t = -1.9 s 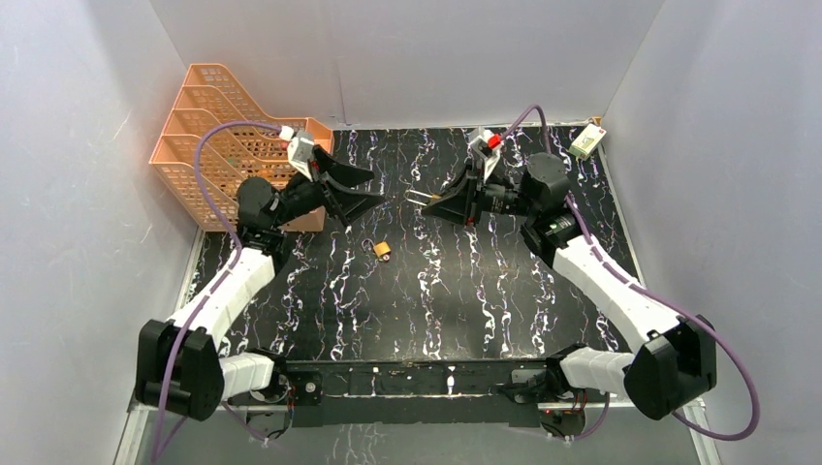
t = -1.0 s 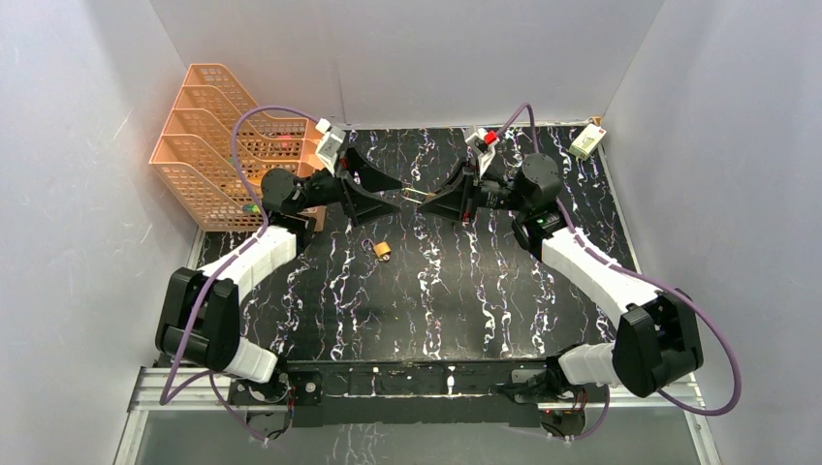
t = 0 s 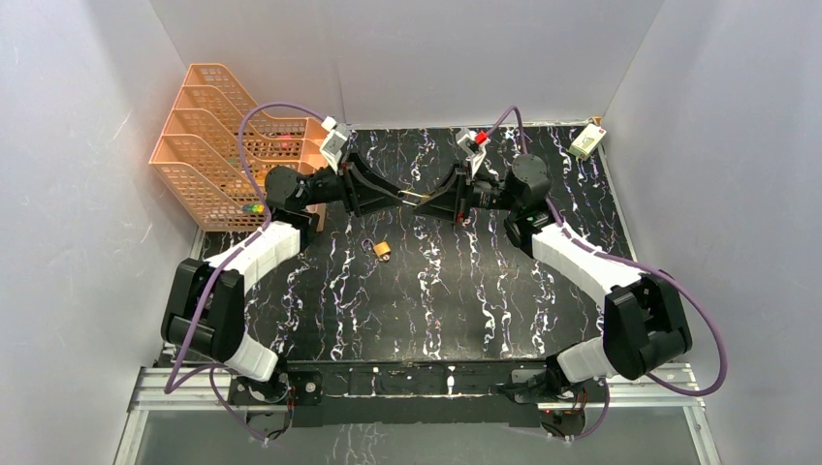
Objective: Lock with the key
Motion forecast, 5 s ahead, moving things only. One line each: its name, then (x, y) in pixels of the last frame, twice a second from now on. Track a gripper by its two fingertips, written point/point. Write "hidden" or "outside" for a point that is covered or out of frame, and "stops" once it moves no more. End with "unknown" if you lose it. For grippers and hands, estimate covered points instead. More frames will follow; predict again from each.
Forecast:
long-shackle brass padlock: (415, 198) (416, 198) (416, 197) (412, 192) (408, 189) (408, 189) (408, 189) (407, 188) (405, 188) (412, 181) (430, 224)
small silver key: hidden hidden hidden hidden (430, 194) (430, 194) (430, 194) (436, 195) (446, 196) (438, 221) hidden
robot's left gripper: (405, 192)/(404, 199) (406, 195)/(406, 196) (406, 194)/(406, 195) (395, 187)/(395, 188) (394, 185)/(394, 186) (394, 185)/(394, 186) (394, 185)/(394, 186) (394, 185)/(394, 186) (391, 183)/(391, 184) (407, 177)/(408, 178) (426, 237)/(427, 238)
robot's right gripper: (412, 208)/(413, 205) (412, 208)/(412, 205) (412, 214)/(414, 202) (450, 188)/(456, 172) (432, 209)/(435, 194) (427, 203)/(429, 189) (425, 197)/(425, 197) (427, 196)/(427, 196) (453, 195)/(453, 195) (437, 226)/(437, 226) (459, 236)/(459, 236)

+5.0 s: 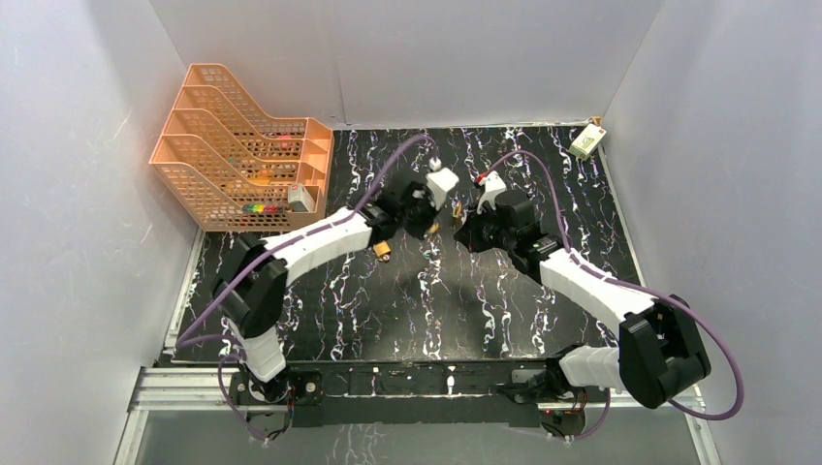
long-shackle brass padlock: (432, 227) (423, 237) (433, 232) (438, 243) stops
robot's left gripper: (428, 221)/(430, 222) (418, 235)/(420, 236) (432, 227)/(434, 229) (437, 239)/(438, 240) (440, 239)/(441, 240) (437, 237)/(438, 238) (438, 237)/(440, 238) (438, 238)/(442, 239) (435, 233)/(446, 239) (420, 223)/(436, 230) (358, 234)/(392, 228)
robot's right gripper: (456, 234)/(456, 234) (464, 249)/(464, 249) (460, 252)/(460, 252) (459, 252)/(459, 252) (453, 253)/(468, 253) (457, 248)/(477, 248) (459, 250)/(479, 250) (460, 251)/(481, 252) stops

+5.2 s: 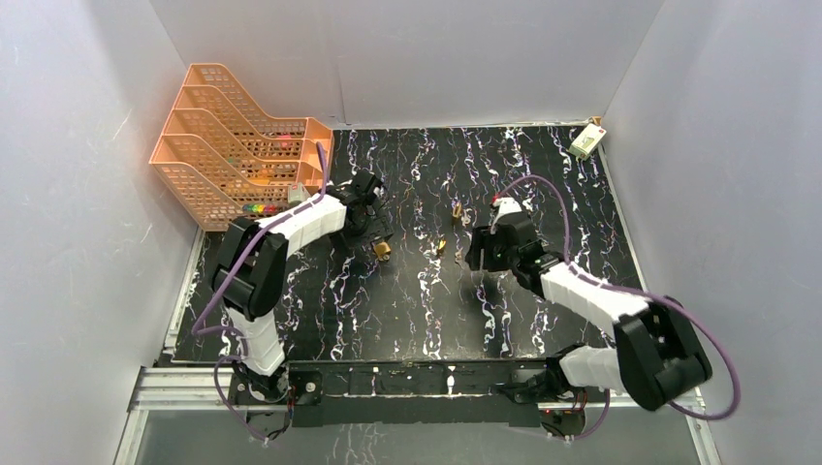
robot's left gripper: (350, 254)/(383, 239) (316, 235)/(345, 211) (297, 233)/(325, 209) (294, 239)/(321, 214) (296, 242)/(321, 217) (301, 241)/(326, 218) (340, 229)/(347, 221) (366, 238)/(367, 241) (373, 244)/(374, 246) stops
robot's right gripper: (464, 257)/(486, 256) (405, 228)/(428, 219) (371, 244)/(393, 234) (370, 256)/(390, 245) (372, 257)/(389, 248) (371, 260)/(381, 254) (383, 245)/(388, 240) (386, 255)/(384, 253) (389, 254)/(388, 252) (394, 247)/(393, 245) (394, 247)/(394, 245)

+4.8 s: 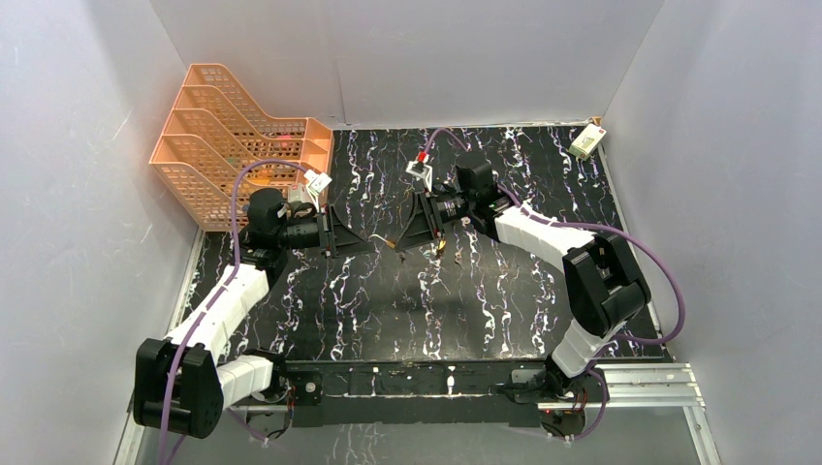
wide brass padlock: (387, 241) (387, 241) (386, 243) (384, 225) (389, 212) (391, 204) stops
robot's left gripper: (373, 246)/(375, 247) (373, 242)/(375, 243) (374, 241)/(374, 241) (371, 217)/(371, 217) (376, 203)/(376, 204) stops
robot's right gripper: (394, 247)/(394, 245) (394, 247)/(394, 245) (394, 247)/(394, 245) (406, 221)/(413, 207) (398, 228)/(405, 201) (393, 226)/(399, 197) (392, 224)/(399, 195) (390, 225)/(397, 200) (391, 218)/(396, 202) (398, 213)/(403, 198) (395, 222)/(398, 208)

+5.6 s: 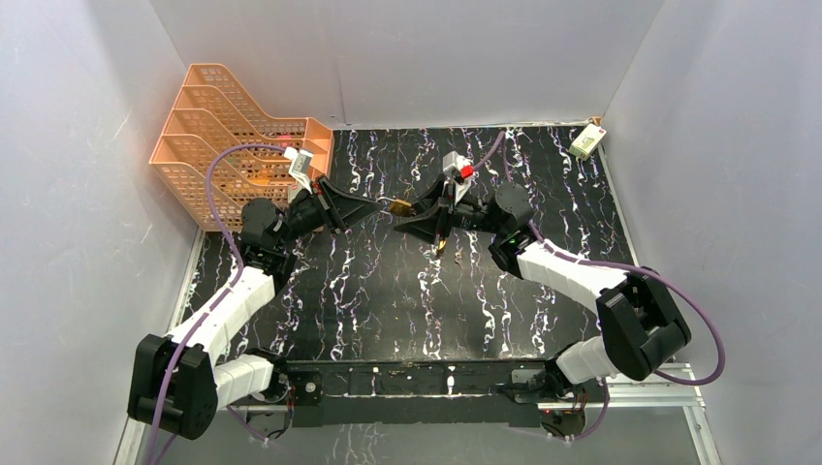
wide brass padlock: (397, 207) (396, 207) (397, 209) (415, 231) (419, 235) stops
robot's left gripper: (382, 203)/(382, 204) (382, 203)/(382, 204) (383, 205)/(383, 205) (390, 214)/(389, 229) (399, 233)/(394, 245) (402, 234)/(400, 240) (405, 235)/(403, 241) (405, 236)/(405, 238) stops
robot's right gripper: (394, 224)/(396, 211) (395, 218)/(396, 208) (398, 215)/(398, 214) (421, 238)/(420, 237) stops

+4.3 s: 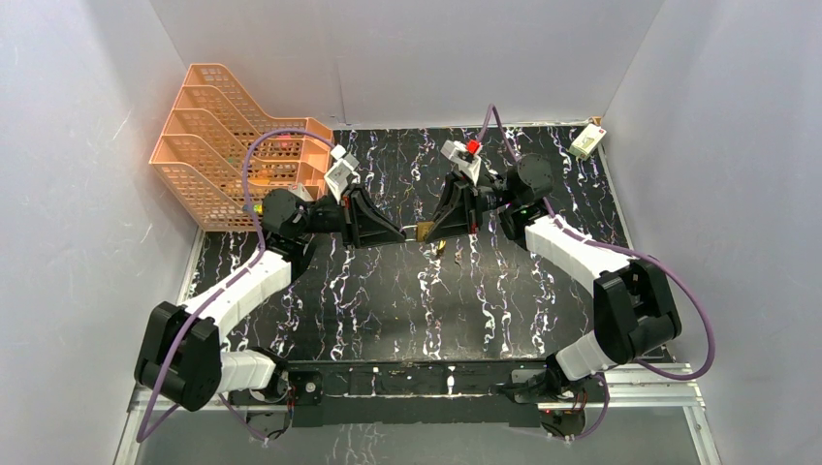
robot's left gripper: (407, 235)/(406, 237) (408, 235)/(407, 236) (411, 235)/(410, 236) (414, 235)/(413, 236) (416, 237)/(416, 238) (416, 242)/(415, 243) (413, 250)/(412, 251) stops

